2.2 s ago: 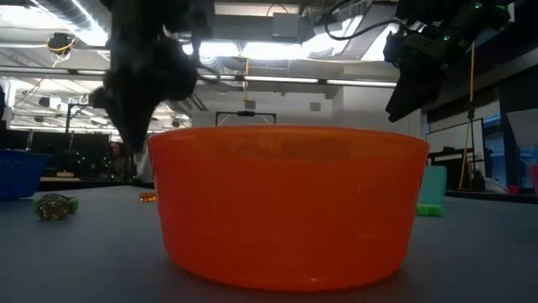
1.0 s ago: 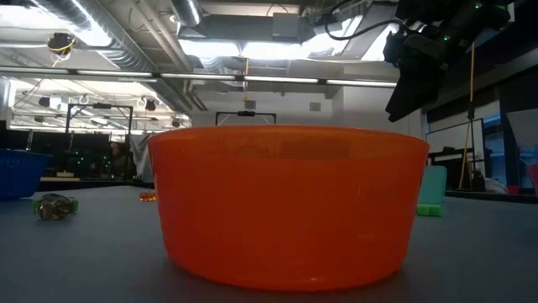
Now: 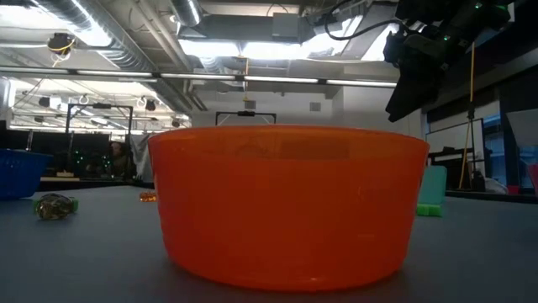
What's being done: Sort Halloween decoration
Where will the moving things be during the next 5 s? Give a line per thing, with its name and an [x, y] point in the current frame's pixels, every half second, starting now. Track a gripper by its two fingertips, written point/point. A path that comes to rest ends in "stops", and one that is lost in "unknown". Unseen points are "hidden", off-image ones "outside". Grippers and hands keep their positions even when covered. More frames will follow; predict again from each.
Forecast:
robot's left gripper: outside [27, 74]/outside outside outside outside outside outside outside outside outside outside

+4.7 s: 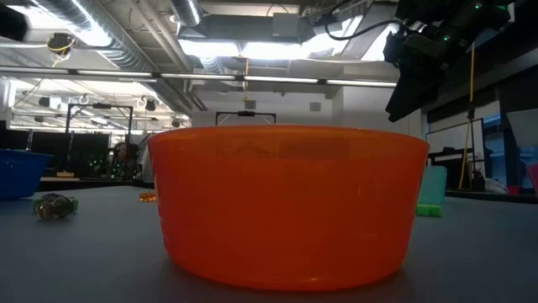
robot's left gripper: outside outside outside [95, 53]/[77, 51] [130, 65]/[133, 63] [195, 109]/[202, 104] [184, 180]/[192, 180] [180, 193]/[187, 194] stops

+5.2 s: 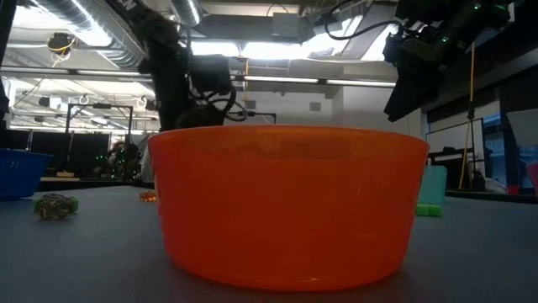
robot's left gripper: [191, 183]/[192, 183] [183, 124]/[184, 123] [82, 84]/[81, 81] outside outside outside outside [65, 59]/[72, 53] [80, 63]/[88, 58] stops
robot's right gripper: [385, 113]/[390, 121] [385, 113]/[390, 121] [385, 113]/[390, 121] [385, 113]/[390, 121] [386, 112]/[389, 120] [367, 88]/[367, 101] [336, 78]/[332, 92] [340, 150]/[330, 154] [347, 195]/[338, 191] [352, 205]/[343, 202] [351, 205]/[346, 203]

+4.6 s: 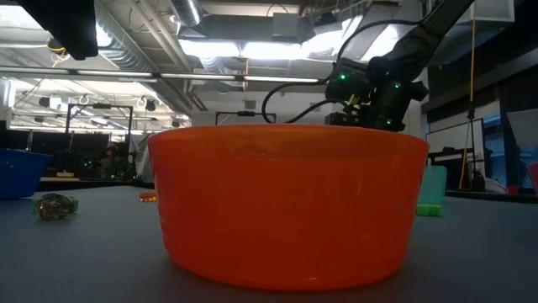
robot's left gripper: [81, 63]/[89, 57] [81, 63]/[89, 57] [82, 63]/[90, 57] [97, 64]/[105, 59] [116, 70]/[123, 67] [95, 70]/[96, 63] [77, 75]/[84, 61] [62, 149]/[72, 140] [59, 199]/[67, 193] [71, 195]/[70, 189] [57, 222]/[47, 222]
robot's right gripper: [351, 205]/[344, 202] [350, 205]/[346, 203] [305, 176]/[304, 176] [260, 107]/[262, 108] [249, 103]/[252, 103] [256, 133]/[260, 132] [258, 136]/[267, 133] [259, 141]/[268, 137] [261, 144]/[270, 140] stops

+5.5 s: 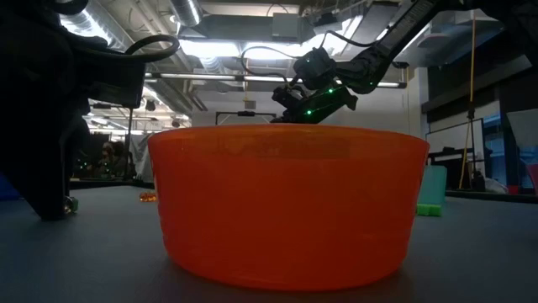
gold foil-wrapped candy: [55, 206] [55, 206] [109, 179] hidden hidden hidden hidden hidden hidden hidden hidden
robot's left gripper: [53, 228]/[45, 230] [53, 225]/[47, 226] [118, 192]/[118, 189] [260, 133]/[263, 133] [308, 87]/[313, 88] [309, 78]/[314, 78] [313, 63]/[318, 63] [313, 61]/[318, 61] [314, 63]/[318, 63] [313, 64]/[318, 64] [310, 67]/[321, 65]
robot's right gripper: [262, 146]/[270, 142] [262, 146]/[270, 142] [260, 122]/[269, 122] [285, 65]/[292, 80] [310, 63]/[318, 89] [309, 63]/[318, 89] [303, 60]/[312, 85] [303, 60]/[311, 83] [302, 60]/[306, 74] [303, 62]/[305, 70] [304, 71]/[307, 78]

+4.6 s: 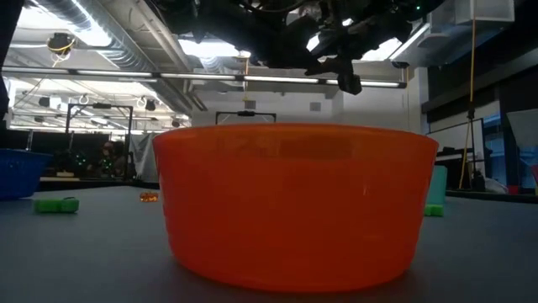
robot's left gripper: [312, 64]/[319, 64] [308, 72]/[319, 70] [303, 91]/[312, 92] [303, 90]/[313, 91] [303, 90]/[313, 91] [303, 90]/[313, 91] [297, 102]/[306, 103] [297, 105]/[305, 107] [283, 122]/[290, 123] [279, 125]/[285, 127] [278, 125]/[285, 127]
robot's right gripper: [303, 62]/[305, 70] [307, 76]/[310, 82] [364, 129]/[368, 130] [382, 135]/[385, 136] [382, 135]/[385, 135] [379, 135]/[388, 136] [366, 126]/[374, 133] [386, 124]/[385, 131] [403, 179]/[399, 182] [410, 203]/[404, 201] [407, 207]/[401, 206]

